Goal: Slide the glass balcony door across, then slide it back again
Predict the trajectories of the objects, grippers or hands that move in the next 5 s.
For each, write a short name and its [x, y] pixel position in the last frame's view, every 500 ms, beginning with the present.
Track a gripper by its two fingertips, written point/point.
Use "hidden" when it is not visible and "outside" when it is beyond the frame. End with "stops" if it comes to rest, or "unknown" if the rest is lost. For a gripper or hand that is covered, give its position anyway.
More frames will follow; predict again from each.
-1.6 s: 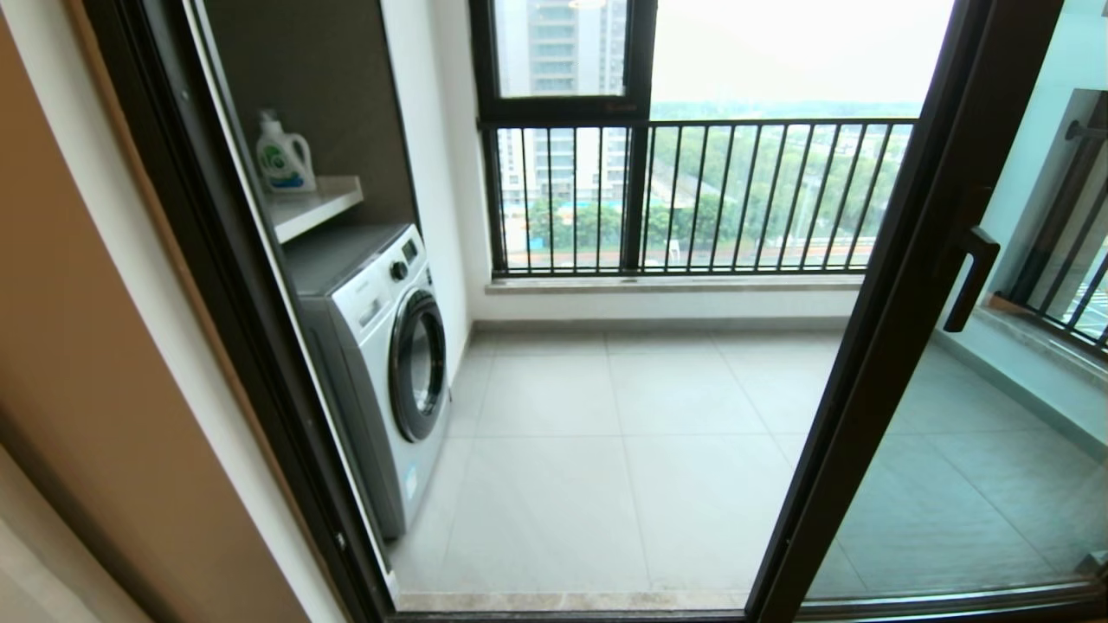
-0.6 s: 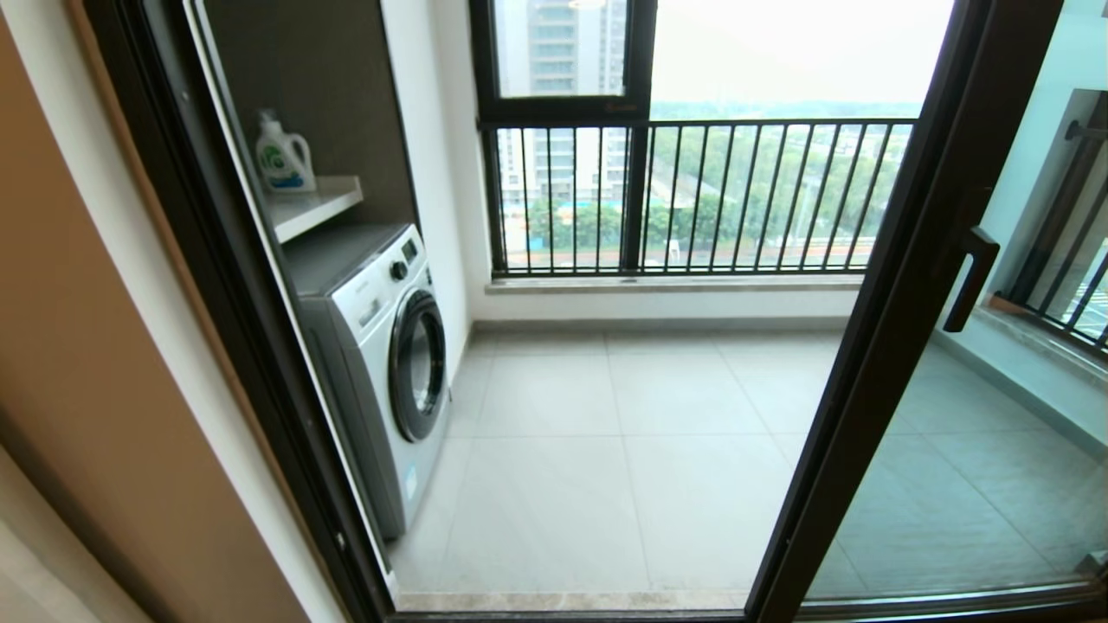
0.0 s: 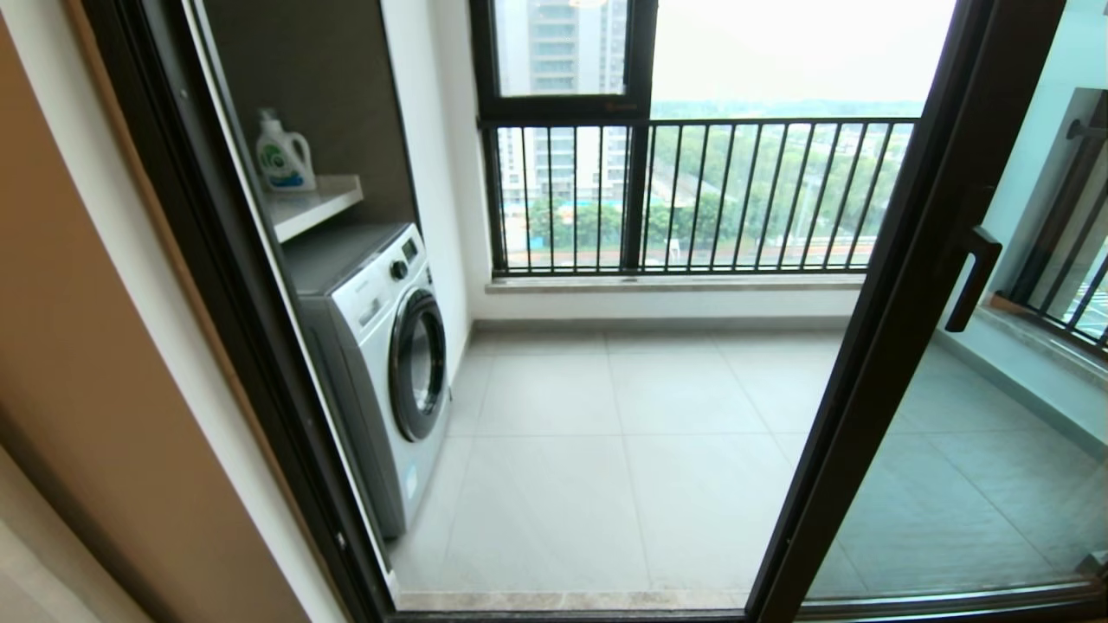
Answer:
black-framed glass sliding door: [973, 329] [973, 329] [973, 329] [973, 329] [973, 329] [972, 329] [969, 329] [964, 328] [954, 327] [946, 325] [941, 325]
robot's right gripper: outside outside [1063, 236]/[1067, 236] [1009, 258]/[1012, 258] [963, 254]/[966, 254] [937, 253]/[940, 253] [917, 253]/[920, 253] [903, 253]/[906, 253] [892, 254]/[895, 254] [880, 245]/[883, 245] [851, 244]/[854, 244]

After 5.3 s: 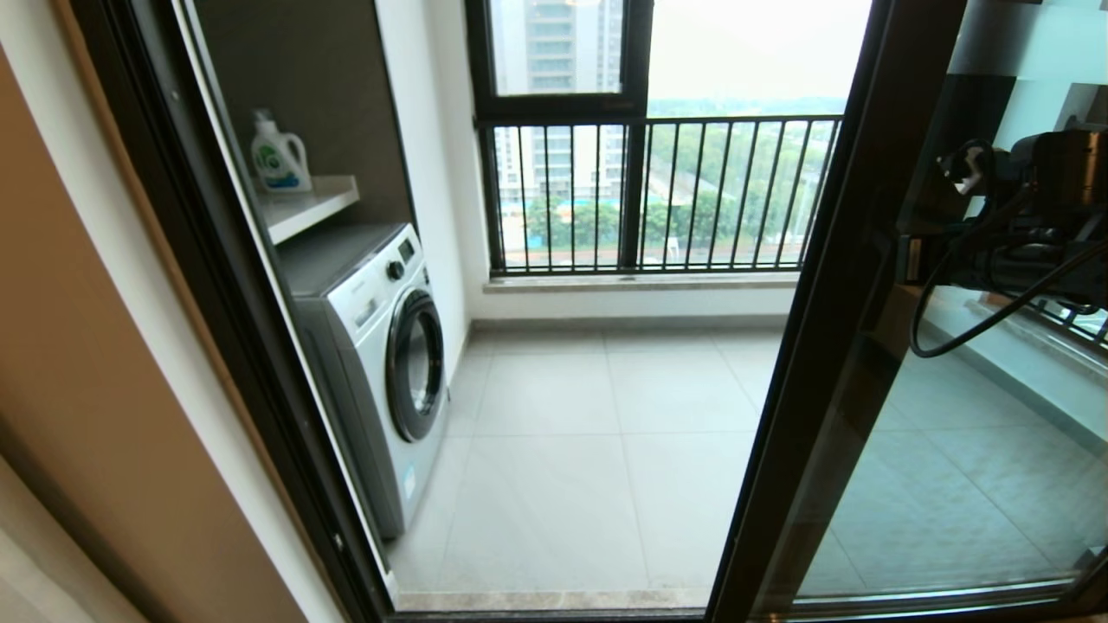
black-framed glass sliding door: [938, 325] [924, 324] [912, 323] [899, 322] [886, 320] [872, 319] [860, 318] [849, 316] [839, 314] [828, 312] [812, 309]
robot's right gripper: [837, 247]/[840, 247] [814, 248]/[816, 248] [787, 248]/[790, 248] [751, 247]/[753, 246] [725, 250]/[728, 249] [687, 251]/[689, 250] [653, 255]/[656, 255] [621, 261]/[624, 261] [599, 255]/[601, 255] [566, 253]/[568, 252] [529, 258]/[531, 257]

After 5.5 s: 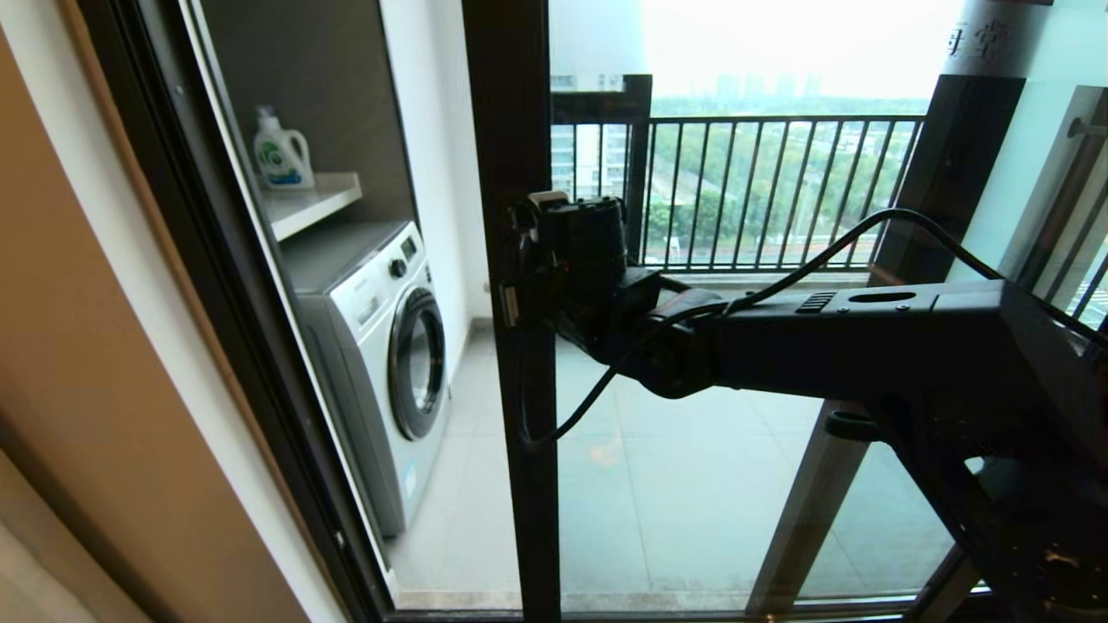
robot's left gripper: outside outside outside outside outside outside outside outside outside outside [242, 329]/[245, 330]
robot's right gripper: [494, 271]/[496, 270] [517, 269]/[519, 269] [666, 286]/[670, 285] outside outside outside outside stops

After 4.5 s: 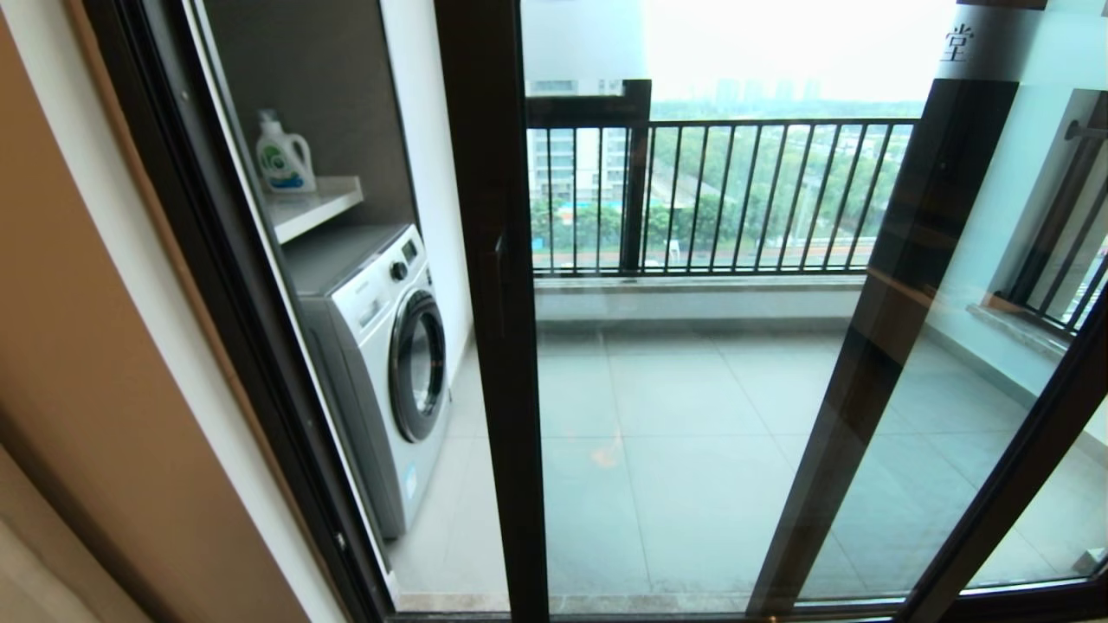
robot's left gripper: outside [225, 342]/[228, 343] [404, 253]/[407, 253] [477, 249]/[479, 249] [535, 244]/[538, 245] [571, 243]/[573, 243] [562, 256]/[565, 257] [541, 242]/[544, 243] [523, 248]/[525, 248] [504, 243]/[507, 244] [481, 242]/[483, 242]

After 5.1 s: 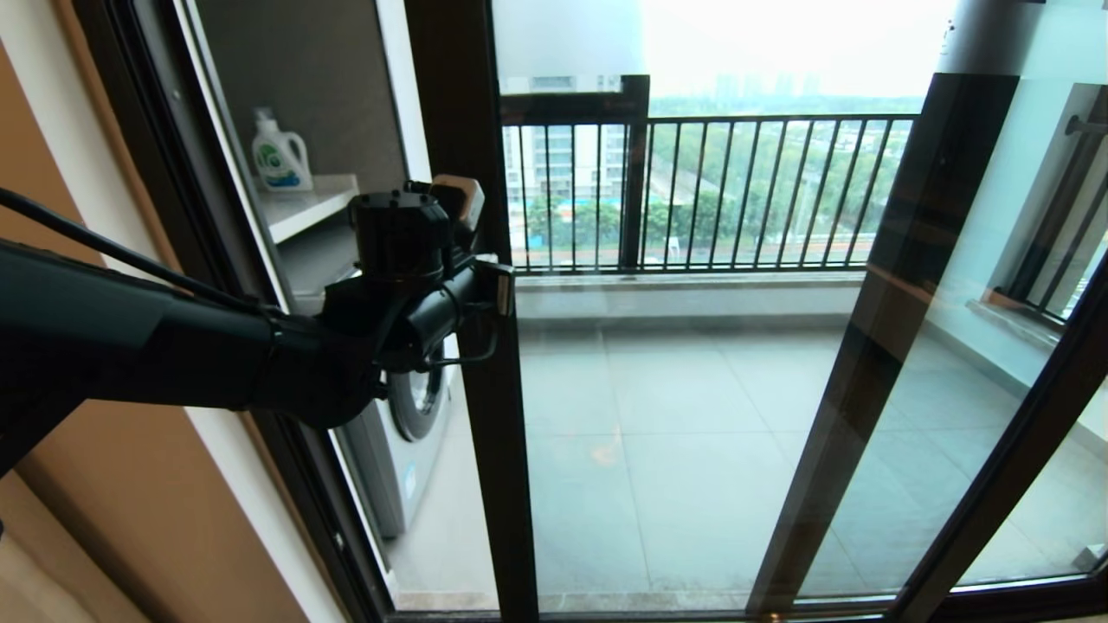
black-framed glass sliding door: [769, 301] [748, 300] [727, 299] [702, 297] [682, 296] [659, 294] [644, 294] [636, 294] [623, 294] [612, 294] [606, 294]
robot's left gripper: [476, 241]/[478, 241] [446, 234]/[449, 234] [411, 245]/[414, 245] [375, 243]/[378, 244] [340, 244]/[343, 245] [317, 241]/[320, 241] [303, 237]/[306, 237] [276, 244]/[279, 245] [268, 249]/[271, 249] [254, 253]/[257, 253] [243, 254]/[246, 254]

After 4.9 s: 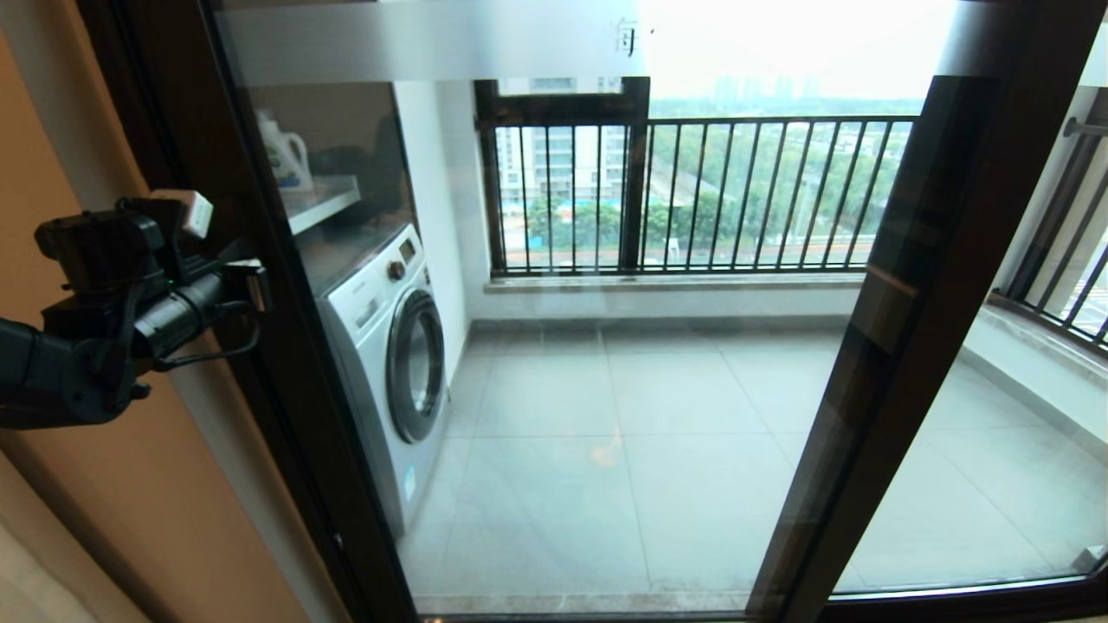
robot's left gripper: [245, 254]/[248, 254] [236, 254]/[239, 254] [229, 251]/[232, 251] [212, 227]/[215, 227] [162, 248]/[165, 248] [188, 270]/[191, 270] [214, 282]/[217, 282] [254, 276]/[257, 276] [282, 261]/[284, 261] [277, 246]/[280, 246] [247, 279]/[249, 279]

